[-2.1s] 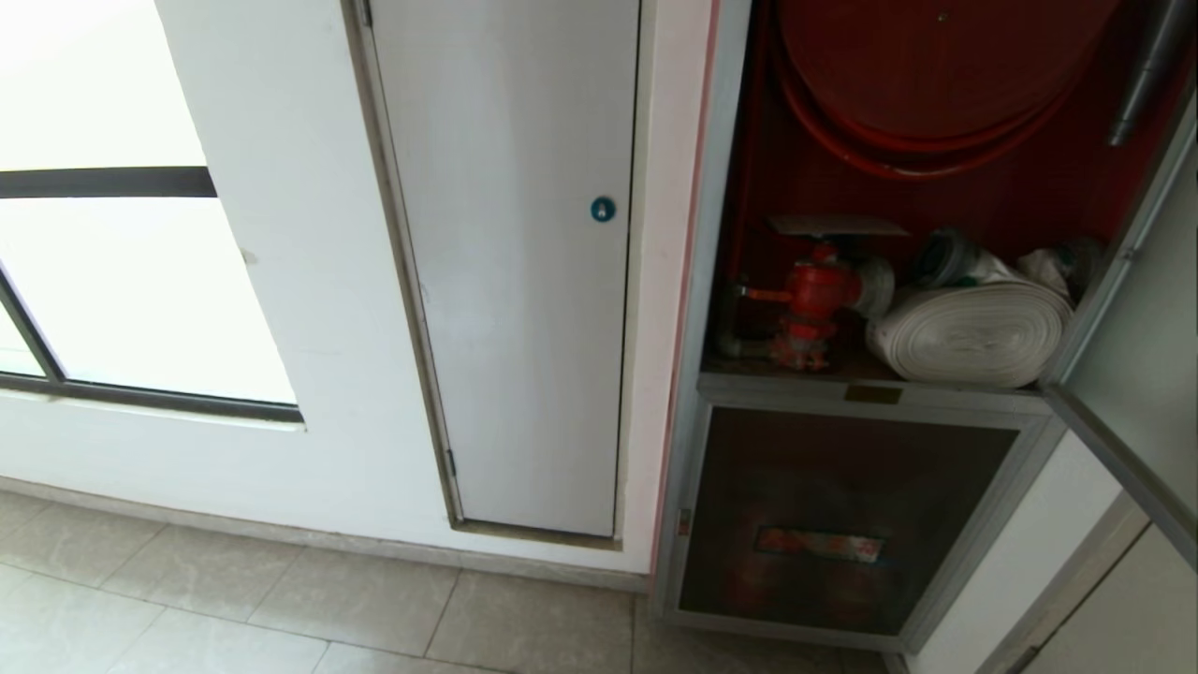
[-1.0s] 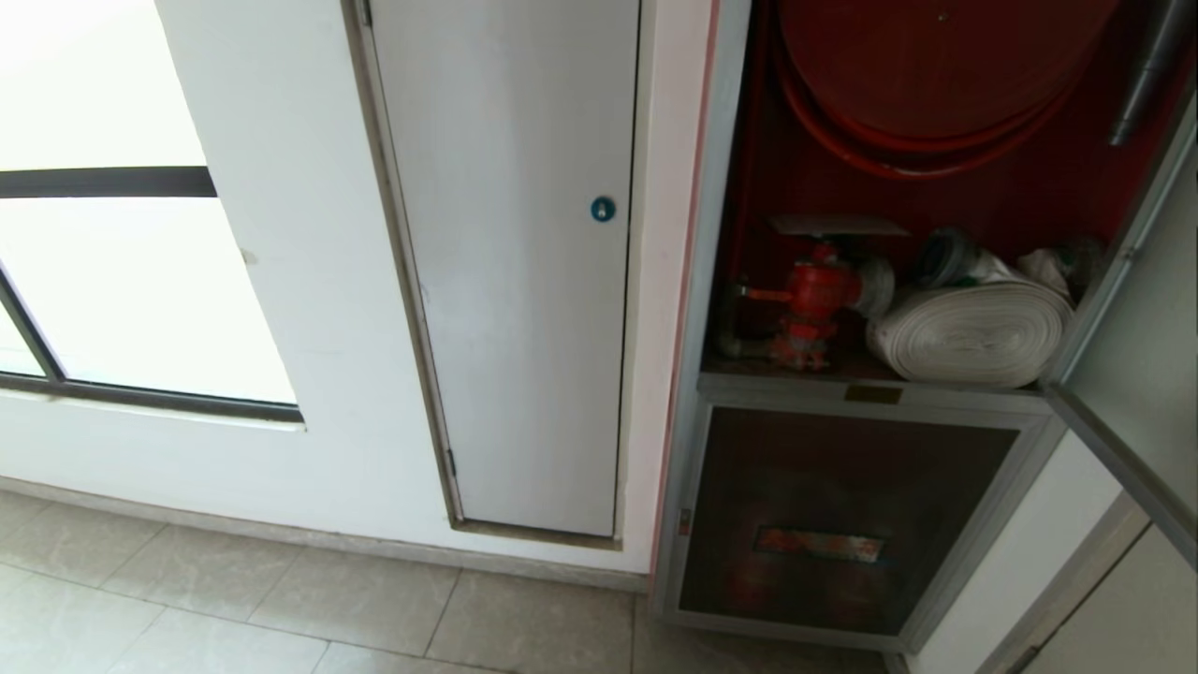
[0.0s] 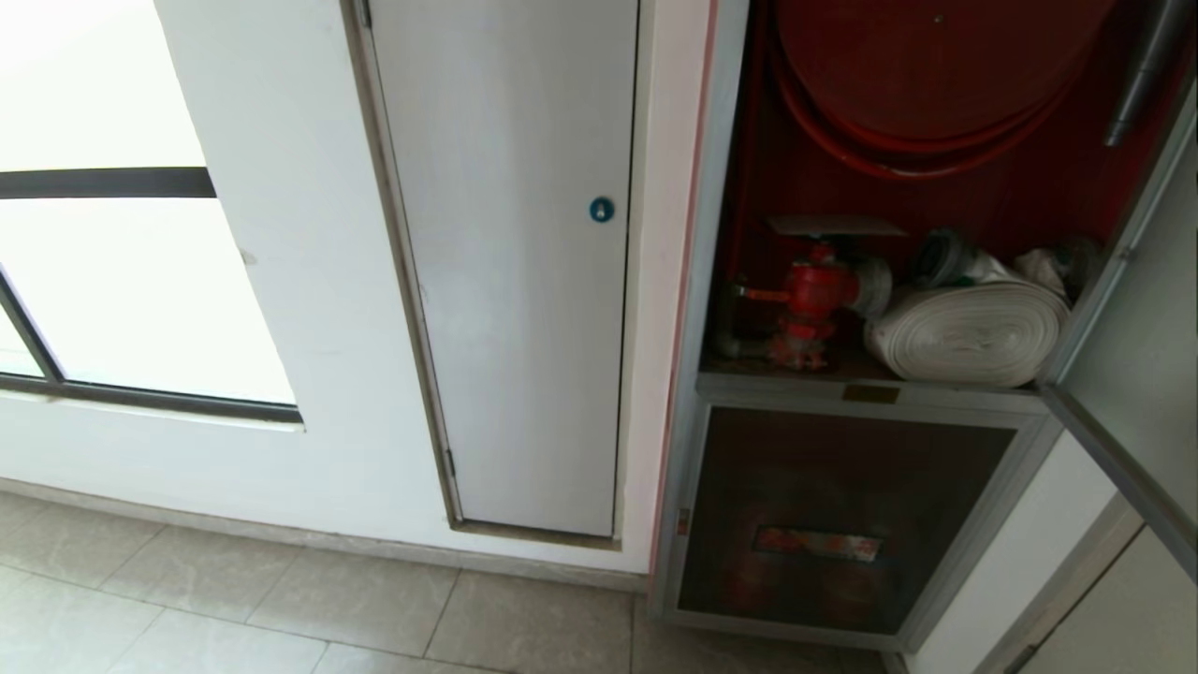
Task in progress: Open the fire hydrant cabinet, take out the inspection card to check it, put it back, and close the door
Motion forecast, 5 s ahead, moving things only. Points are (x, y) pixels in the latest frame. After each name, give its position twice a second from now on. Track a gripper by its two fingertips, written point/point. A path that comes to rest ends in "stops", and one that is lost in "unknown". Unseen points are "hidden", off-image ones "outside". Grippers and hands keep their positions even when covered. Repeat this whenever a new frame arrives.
metal-framed glass cabinet door: (1146, 356) (1144, 370) (1132, 407) (1102, 366) (1070, 314) (1031, 273) (991, 237) (950, 201) stops
right gripper: outside outside outside outside (1054, 331)/(1058, 324) (999, 314)/(1003, 307) (924, 291)/(928, 283) (849, 267)/(853, 260) (851, 308)/(855, 301) (945, 353)/(948, 344) outside

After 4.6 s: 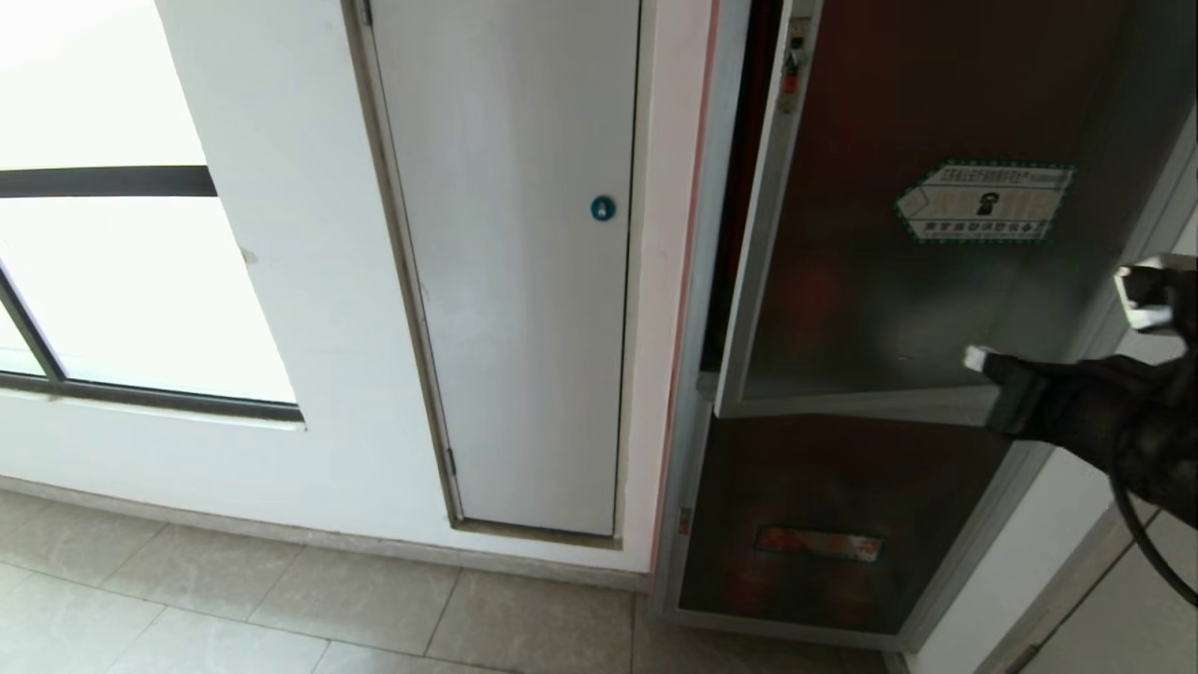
metal-framed glass cabinet door: (947, 198) (947, 198) (947, 198) (947, 198) (947, 198) (947, 198) (947, 198) (948, 199) (968, 208) (987, 217) (1013, 270)

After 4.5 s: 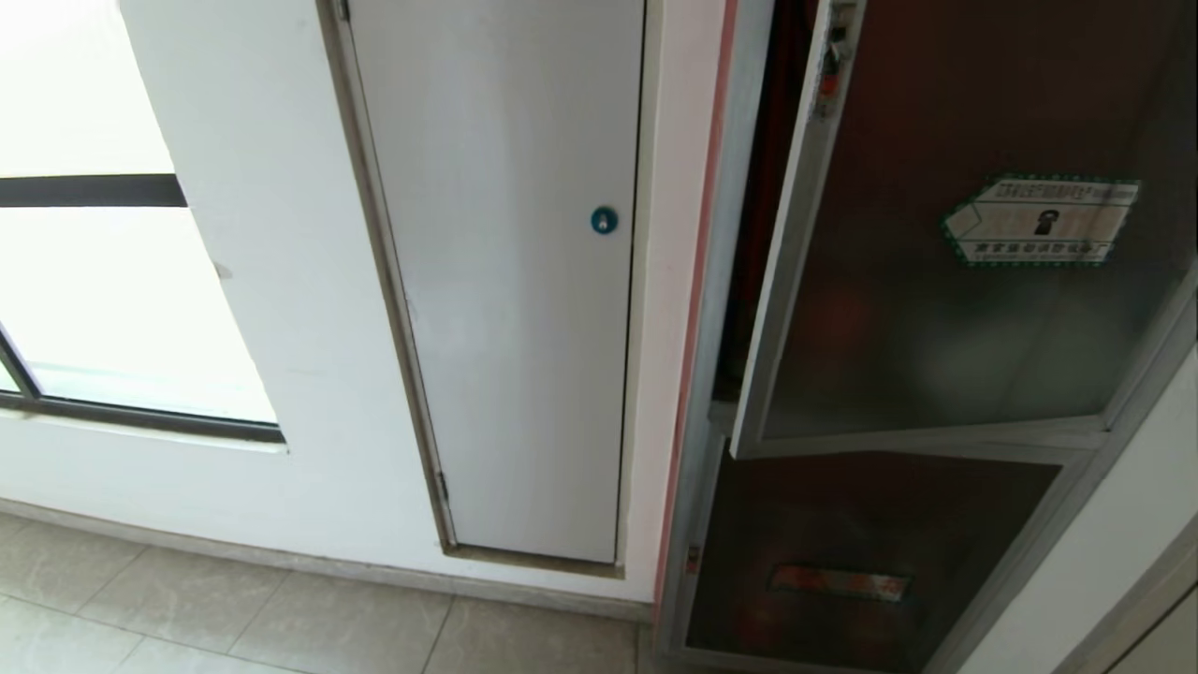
metal-framed glass cabinet door: (988, 217) (1015, 273) (1041, 329) (1083, 448) stops

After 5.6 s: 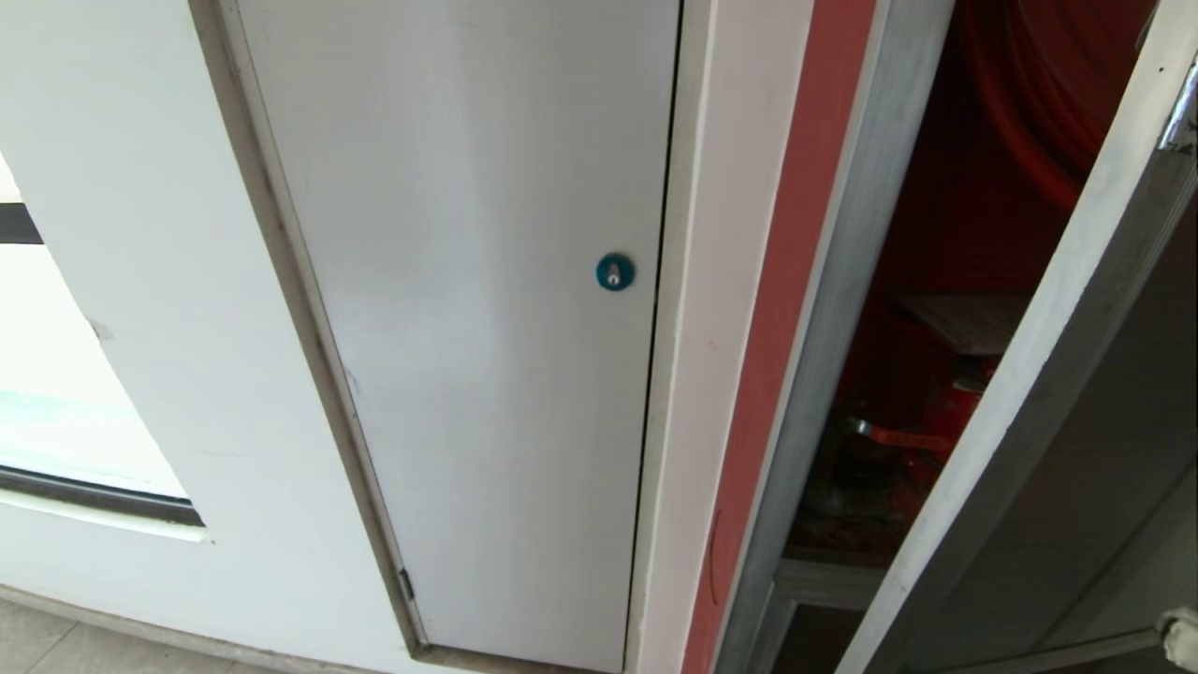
metal-framed glass cabinet door: (1082, 453) (1082, 453) (1080, 447) (1063, 399) (1053, 375) (1043, 351) (1032, 330) (1019, 314) (1020, 313) stops
right gripper: (1161, 635)/(1166, 618) (1062, 561)/(1068, 542) (1011, 500)/(1017, 483) (974, 470)/(979, 455) (947, 443)/(952, 429) (920, 415)/(924, 403) (895, 387)/(898, 376) (871, 358)/(875, 347) (872, 353)/(875, 342) (880, 357)/(884, 346) (936, 324)/(941, 310)

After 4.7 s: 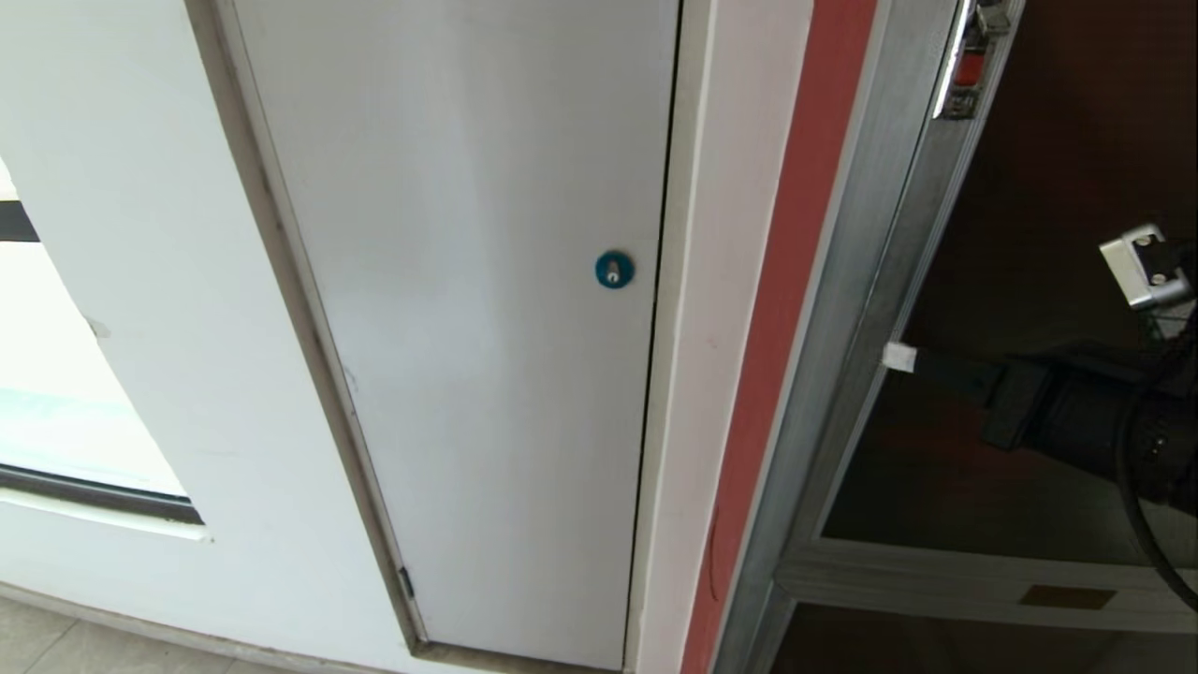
right gripper: (884, 359)/(887, 348) (963, 307)/(968, 290) (1024, 178)/(1031, 159) (1079, 50)/(1089, 30) (1070, 6)/(1078, 4) (998, 5)/(1003, 0) (968, 21)/(973, 6) (954, 34)/(960, 19) (947, 39)/(953, 24) (935, 71)/(940, 56) (943, 69)/(949, 54)

